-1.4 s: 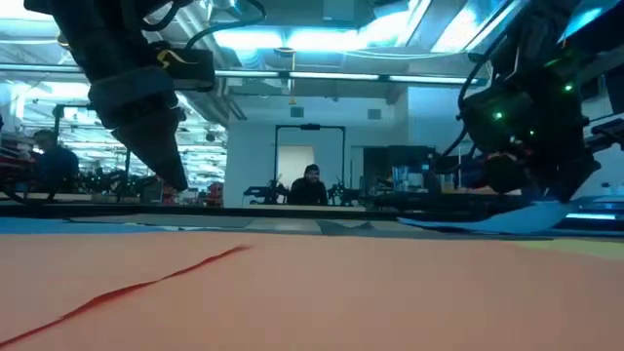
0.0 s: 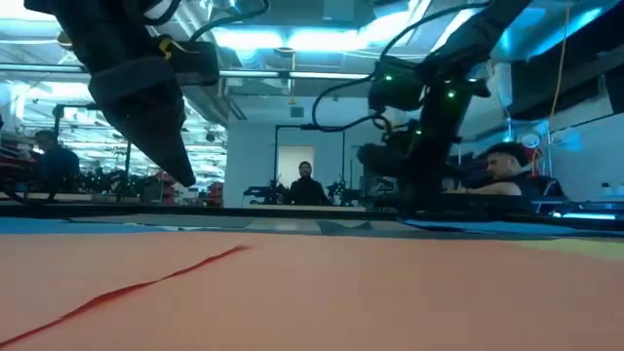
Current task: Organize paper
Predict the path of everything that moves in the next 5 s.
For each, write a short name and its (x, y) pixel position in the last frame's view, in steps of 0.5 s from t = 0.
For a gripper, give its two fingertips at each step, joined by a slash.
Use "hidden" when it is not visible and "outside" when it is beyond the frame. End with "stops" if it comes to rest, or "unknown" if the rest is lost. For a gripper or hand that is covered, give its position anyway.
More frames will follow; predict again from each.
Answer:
blue paper sheet: (492, 227) (497, 227) (502, 228) stops
blue paper sheet: (73, 228) (73, 228) (73, 228) (73, 228) (73, 228) (73, 228) (73, 228) (73, 228) (73, 227) (214, 194) (412, 186)
left gripper: (188, 187)/(194, 183) (174, 175)/(180, 172) (159, 164)/(165, 160) (144, 152)/(151, 148) outside outside outside outside (0, 229)/(4, 227) stops
right gripper: (406, 217)/(414, 217) (377, 197)/(385, 198) (348, 176)/(355, 178) (320, 156)/(326, 158) (265, 181)/(280, 188) (211, 206)/(235, 217) (186, 219)/(214, 230) (181, 224)/(210, 230) (176, 229)/(207, 231) (265, 150)/(272, 151) (436, 109)/(442, 108)

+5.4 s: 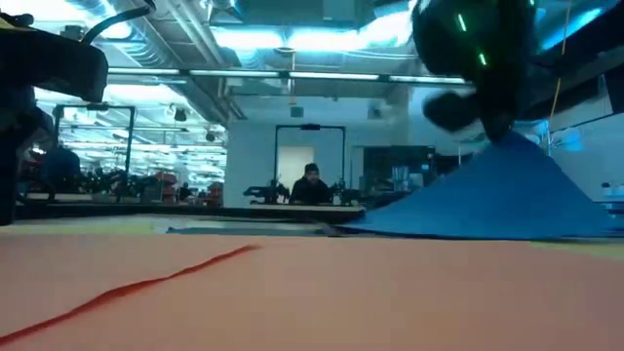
blue paper sheet: (499, 199) (514, 211) (528, 223) (528, 226) (524, 227) (518, 227) stops
left gripper: (0, 227)/(9, 225) (2, 227)/(17, 224) (4, 227)/(26, 223) (9, 227)/(32, 222) (14, 226)/(38, 221) (17, 226)/(41, 220) (26, 224)/(48, 219) (45, 221)/(64, 216) (50, 219)/(71, 214) stops
right gripper: (493, 142)/(500, 141) (548, 171)/(556, 170) (603, 200)/(611, 198) (606, 212)/(622, 209) (595, 220)/(622, 215) (587, 199)/(610, 194) (526, 172)/(542, 169) (416, 199)/(439, 198) (404, 220)/(412, 220) (430, 224)/(437, 224) (456, 223)/(463, 223)

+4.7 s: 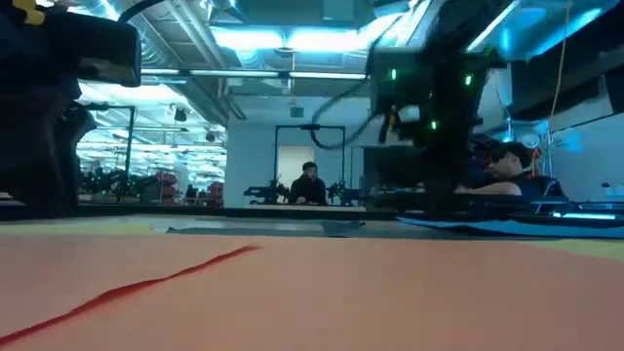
left gripper: (49, 219)/(70, 214) (49, 219)/(70, 214) (49, 219)/(70, 214) (49, 219)/(70, 214) (91, 159)/(107, 155) (134, 99)/(143, 95) (157, 92)/(164, 87) (180, 145)/(189, 139) (216, 159)/(226, 154) (214, 156)/(222, 153) (212, 154)/(218, 152)
right gripper: (431, 219)/(439, 219) (472, 225)/(480, 225) (514, 231)/(521, 230) (555, 237)/(562, 236) (479, 201)/(485, 201) (403, 164)/(409, 166) (347, 159)/(353, 161) (329, 189)/(335, 190) (327, 198)/(333, 200) (328, 203)/(333, 204) (328, 208)/(334, 209)

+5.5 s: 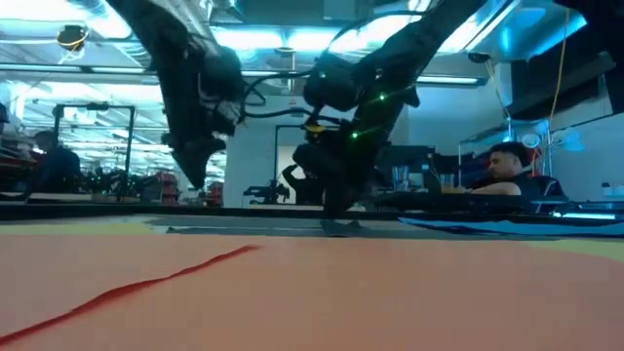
light gray paper sheet: (255, 224) (255, 224) (258, 203) (257, 215) (254, 224) (244, 224) (239, 223) (239, 223) (236, 223) (224, 222) (224, 222)
left gripper: (197, 190)/(202, 188) (184, 221)/(189, 220) (177, 224)/(183, 223) (221, 223)/(227, 221) (244, 221)/(250, 219) (179, 219)/(184, 218) (175, 204)/(179, 202) (190, 204)/(194, 203) (181, 217)/(186, 216) (152, 212)/(157, 211) (178, 185)/(183, 183)
right gripper: (326, 218)/(332, 219) (340, 223)/(346, 223) (333, 220)/(339, 220) (343, 173)/(348, 174) (356, 142)/(361, 143) (377, 169)/(383, 170) (384, 178)/(389, 179) (380, 177)/(386, 178) (377, 174)/(383, 175) (383, 172)/(389, 173) (375, 193)/(382, 193)

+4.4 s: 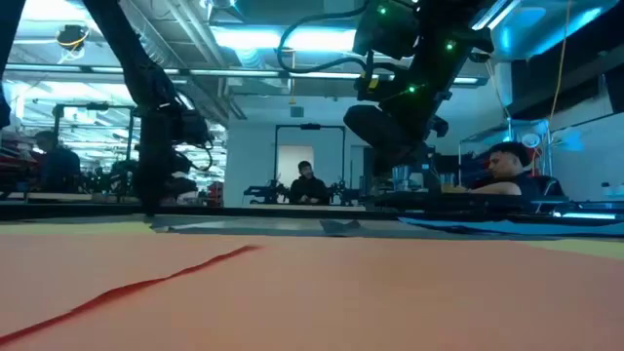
dark gray paper sheet: (343, 232) (350, 231) (357, 230) (364, 229) (369, 229) (369, 229) (369, 229) (369, 229) (369, 229) (365, 218) (344, 206)
orange paper sheet: (359, 296) (353, 292) (348, 287) (343, 284) stops
left gripper: (147, 217)/(152, 216) (173, 190)/(178, 188) (198, 163)/(204, 160) (216, 130)/(222, 126) (207, 76)/(214, 71) (146, 116)/(153, 111) (137, 159)/(144, 149) (147, 153)/(154, 140) (148, 155)/(155, 142) (141, 150)/(148, 139) (133, 136)/(140, 127)
right gripper: (384, 168)/(391, 169) (377, 189)/(383, 189) (370, 210)/(376, 210) (363, 216)/(369, 215) (360, 159)/(365, 161) (330, 195)/(346, 204) (335, 204)/(351, 212) (334, 222)/(347, 225) (333, 223)/(342, 225) (325, 195)/(332, 196) (308, 165)/(314, 166)

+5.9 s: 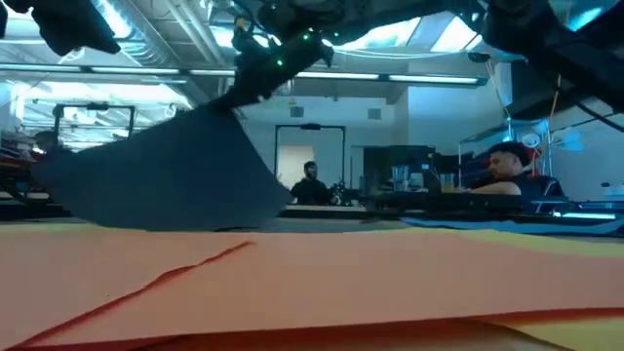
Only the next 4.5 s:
dark gray paper sheet: (171, 177) (140, 179) (132, 199) (132, 223) (132, 223) (132, 223) (132, 223) (132, 223) (130, 223) (124, 224)
left gripper: (113, 54)/(120, 49) (127, 142)/(135, 136) (124, 178)/(138, 177) (114, 182)/(131, 183) (147, 156)/(155, 152) (190, 154)/(196, 151) (197, 183)/(204, 181) (197, 207)/(204, 206) (199, 214)/(207, 214) (197, 214)/(203, 214)
right gripper: (210, 105)/(215, 109) (190, 106)/(196, 110) (187, 112)/(193, 116) (219, 134)/(224, 137) (278, 206)/(283, 206) (302, 121)/(309, 124) (350, 111)/(356, 115) (384, 122)/(389, 127) stops

